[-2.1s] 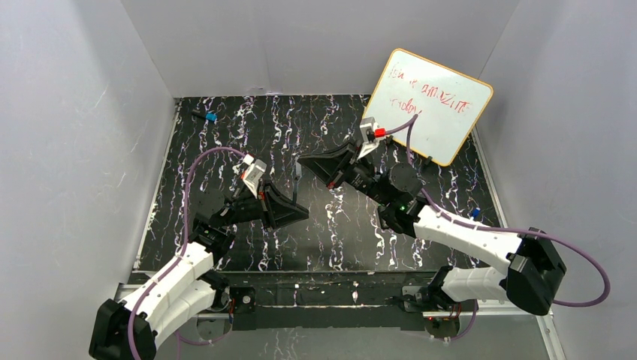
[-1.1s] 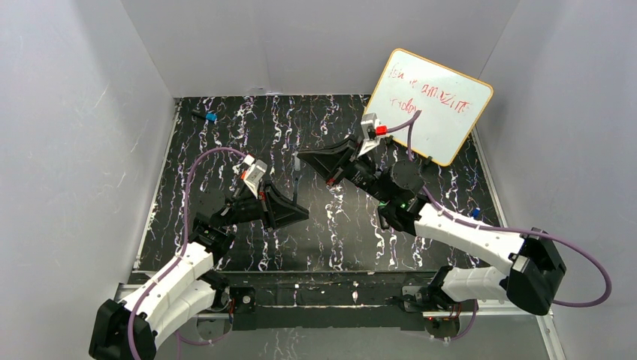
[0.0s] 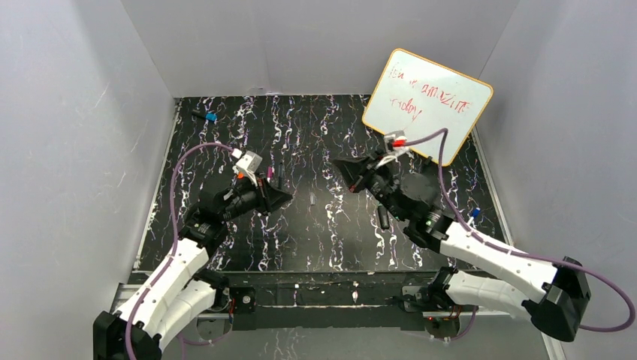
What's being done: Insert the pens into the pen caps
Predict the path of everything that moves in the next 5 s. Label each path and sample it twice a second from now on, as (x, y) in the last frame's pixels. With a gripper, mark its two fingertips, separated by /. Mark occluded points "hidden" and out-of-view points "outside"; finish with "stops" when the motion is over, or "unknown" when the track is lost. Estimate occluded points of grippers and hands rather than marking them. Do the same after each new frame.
thin dark pen: (280, 182) (266, 185) stops
clear pen cap: (313, 198) (313, 198) (313, 198) (313, 198) (313, 197) (317, 202) (322, 210) hidden hidden (346, 235) (346, 235)
robot's left gripper: (291, 195)/(292, 195) (273, 193)/(274, 193) (274, 195)/(275, 195) stops
robot's right gripper: (333, 159)/(334, 158) (306, 184)/(319, 179) (307, 190)/(319, 187) (312, 198)/(320, 196) (310, 193)/(311, 192) (310, 193)/(310, 193) (325, 217)/(325, 217) (332, 226)/(332, 226) (341, 240)/(334, 216) (324, 173)/(344, 152) (334, 220)/(357, 234)

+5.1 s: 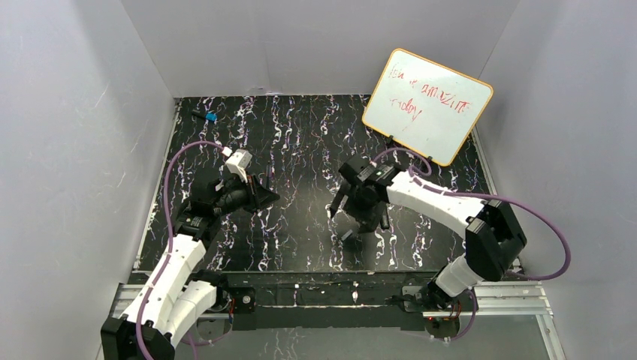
thin dark pen: (268, 186) (270, 186) (272, 186) (272, 186) (272, 186) (272, 186) (276, 189) (283, 195) stops
clear pen cap: (346, 235) (346, 235) (346, 235) (346, 235) (346, 235) (345, 235) (329, 212) (305, 174) (292, 154) (298, 162) (299, 169)
robot's left gripper: (278, 195)/(279, 195) (280, 196)/(281, 197) (281, 197)/(282, 198) (281, 198)/(282, 198) (281, 199)/(282, 199) (281, 199)/(282, 199) (286, 203)/(287, 204) (295, 216)/(295, 216) stops
robot's right gripper: (334, 216)/(358, 230) (345, 224)/(359, 237) (345, 226)/(353, 234) (347, 227)/(354, 233) (349, 229)/(354, 235) (348, 233)/(348, 233) (341, 207)/(341, 207) (318, 135)/(318, 135) (293, 138)/(293, 138) (285, 160)/(285, 160) (300, 159)/(300, 159)

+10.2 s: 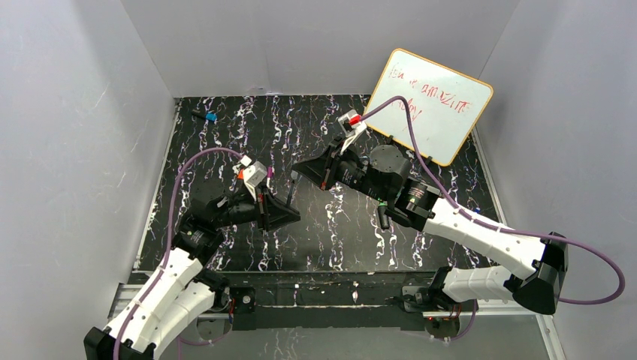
robot's left gripper: (300, 216)/(301, 216) (301, 212)/(302, 213) (299, 218)/(299, 219) (299, 220)/(299, 221) (300, 216)/(301, 217) (299, 217)/(299, 218) (300, 217)/(300, 218) (300, 214)/(300, 215) (300, 210)/(301, 211) (301, 203)/(301, 204) (303, 200)/(304, 201)

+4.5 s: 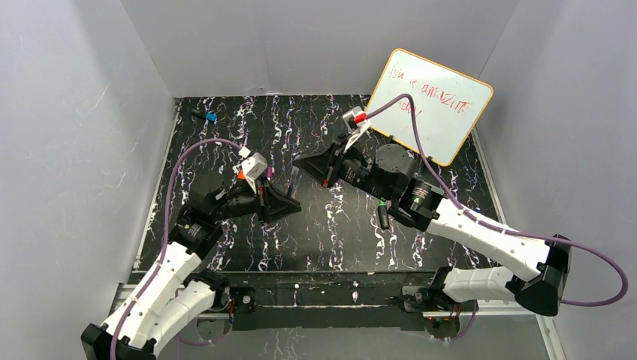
thin dark pen: (291, 189) (293, 185) (292, 182) (290, 186) (290, 187) (289, 183) (289, 179) (289, 175) (289, 169) stops
clear pen cap: (296, 170) (297, 167) (296, 164) (292, 167) (293, 170) (293, 164) (293, 158) (292, 155) (288, 150) stops
robot's left gripper: (301, 205)/(301, 206) (303, 200)/(303, 201) (304, 198)/(304, 199) (300, 201)/(301, 202) (299, 201)/(299, 202) (298, 199)/(299, 200) (299, 192)/(300, 193) (299, 189)/(300, 190) (303, 184)/(303, 185) stops
robot's right gripper: (296, 159)/(296, 159) (298, 156)/(298, 156) (297, 153)/(297, 153) (292, 158)/(292, 158) (294, 161)/(294, 161) (290, 159)/(291, 159) (284, 172)/(289, 167) (281, 179)/(293, 167) (295, 174)/(310, 160) (285, 169)/(298, 156) (280, 157)/(292, 143)

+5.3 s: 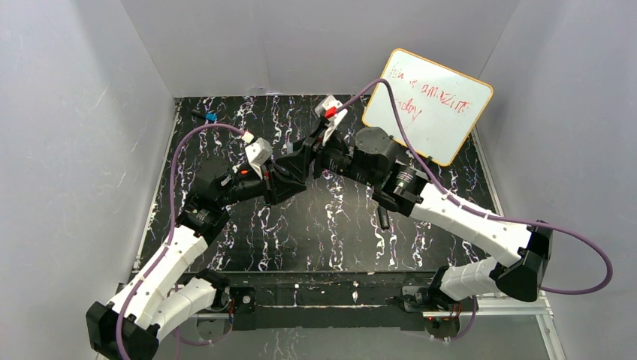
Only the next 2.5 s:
robot's right gripper: (277, 157)/(288, 145) (277, 148)/(287, 137) stops

